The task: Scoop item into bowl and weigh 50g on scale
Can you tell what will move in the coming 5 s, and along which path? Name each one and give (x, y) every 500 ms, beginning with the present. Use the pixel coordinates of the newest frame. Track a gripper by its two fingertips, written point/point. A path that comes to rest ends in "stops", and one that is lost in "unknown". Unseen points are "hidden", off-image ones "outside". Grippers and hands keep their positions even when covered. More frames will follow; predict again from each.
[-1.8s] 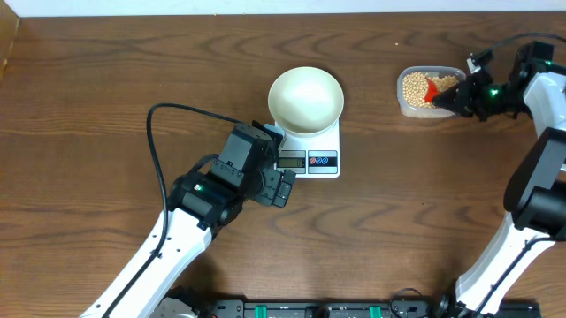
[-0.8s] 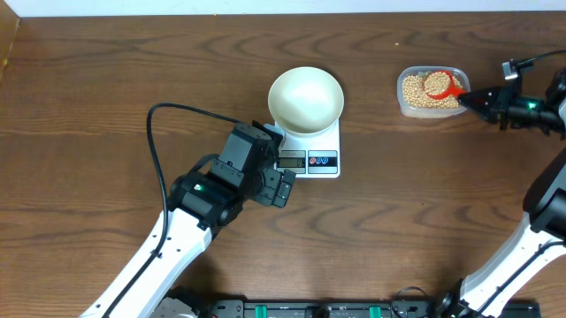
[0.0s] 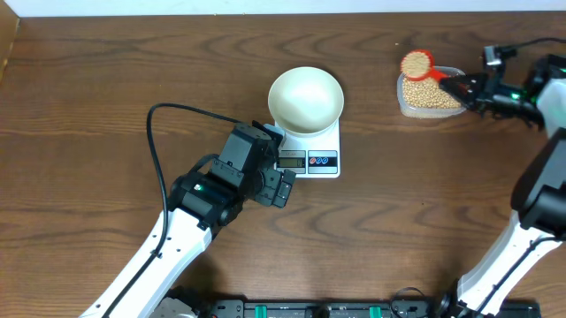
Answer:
red measuring scoop: (426, 70) (387, 78) (348, 86) (319, 92) (318, 95) (316, 98) (318, 98) (321, 97) (323, 96) (323, 96) (320, 92)
robot's right gripper: (437, 83)/(437, 83) (383, 76)/(383, 76) (339, 88)/(339, 88) (334, 98)/(334, 98) (329, 102)/(329, 102) (325, 103)/(325, 103) (327, 104)/(327, 104) (331, 102)/(331, 102) (333, 102)/(333, 102) (333, 102)/(333, 102) (329, 95)/(329, 95)

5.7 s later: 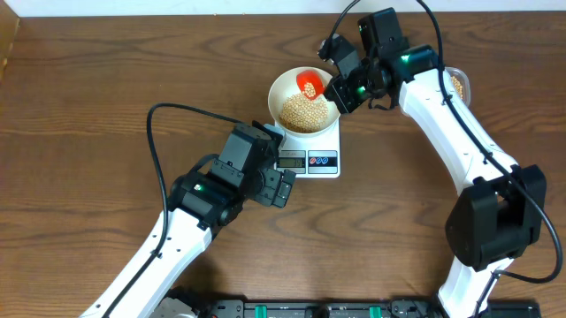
red measuring scoop: (317, 87) (317, 84) (317, 81) (316, 79) (316, 76) (403, 29) (437, 53) (451, 73) (440, 85) (432, 88) (445, 87)
robot's right gripper: (326, 94)/(326, 94) (329, 91)/(329, 91) (326, 89)/(326, 89) (326, 87)/(326, 87) (327, 84)/(327, 84) (410, 44)/(410, 44) (462, 66)/(462, 66) (455, 88)/(455, 88) (439, 95)/(439, 95) (426, 96)/(426, 96) (451, 93)/(451, 93)

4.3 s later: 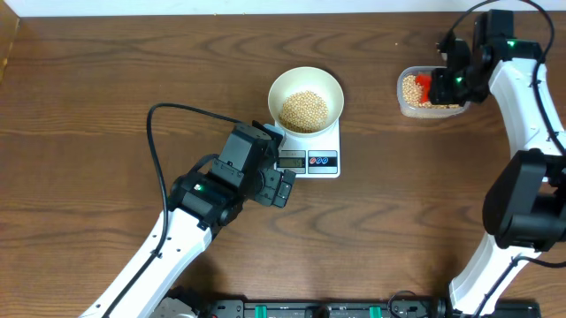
red measuring scoop: (429, 88) (436, 88) (440, 78) (400, 67) (358, 70) (326, 82) (317, 86) (315, 88) (318, 85) (332, 73) (346, 64)
robot's right gripper: (428, 96)/(428, 96) (443, 95)/(443, 95) (447, 88)/(447, 88) (423, 74)/(423, 74) (363, 83)/(363, 83) (334, 90)/(334, 90) (324, 95)/(324, 95) (328, 95)/(328, 95) (328, 93)/(328, 93) (351, 77)/(351, 77) (357, 73)/(357, 73)

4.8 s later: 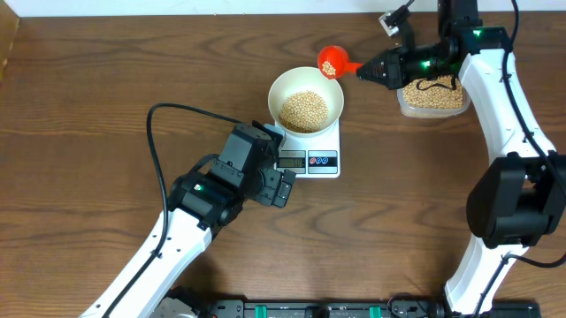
red measuring scoop: (341, 64) (354, 63) (402, 70) (442, 91) hidden hidden (438, 65) (433, 63) (439, 60) (452, 63) (465, 67)
robot's right gripper: (358, 73)/(358, 73) (356, 73)/(356, 73) (419, 80)/(419, 80) (451, 93)/(451, 93) (437, 91)/(437, 91) (448, 76)/(448, 76) (439, 74)/(439, 74) (438, 68)/(438, 68) (456, 59)/(456, 59) (470, 53)/(470, 53) (465, 70)/(465, 70)

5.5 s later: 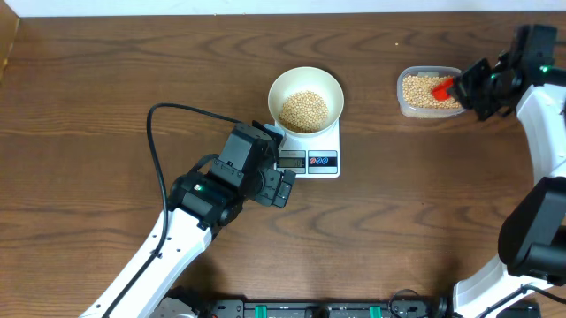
red measuring scoop: (447, 90) (440, 102) stops
robot's right gripper: (448, 92)/(448, 92) (433, 92)/(452, 120) (431, 107)/(458, 136) (462, 112)/(506, 127) (489, 174)/(550, 191) (504, 146)/outside (480, 135)/(540, 145) (454, 165)/(508, 172) (447, 174)/(498, 181) stops

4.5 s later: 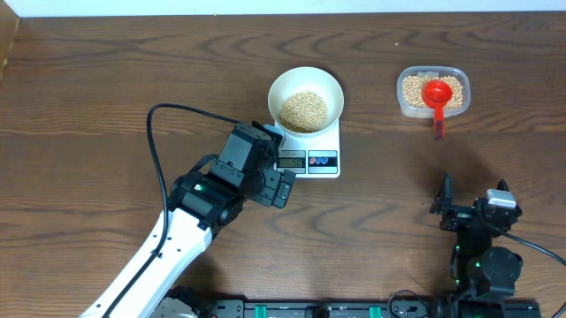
robot's left gripper: (250, 160)/(289, 179) (250, 160)/(289, 179) (250, 160)/(289, 179) (249, 163)/(288, 181) (218, 133)/(263, 151) (151, 146)/(203, 150) (160, 172)/(208, 174) (162, 176)/(209, 180) stops

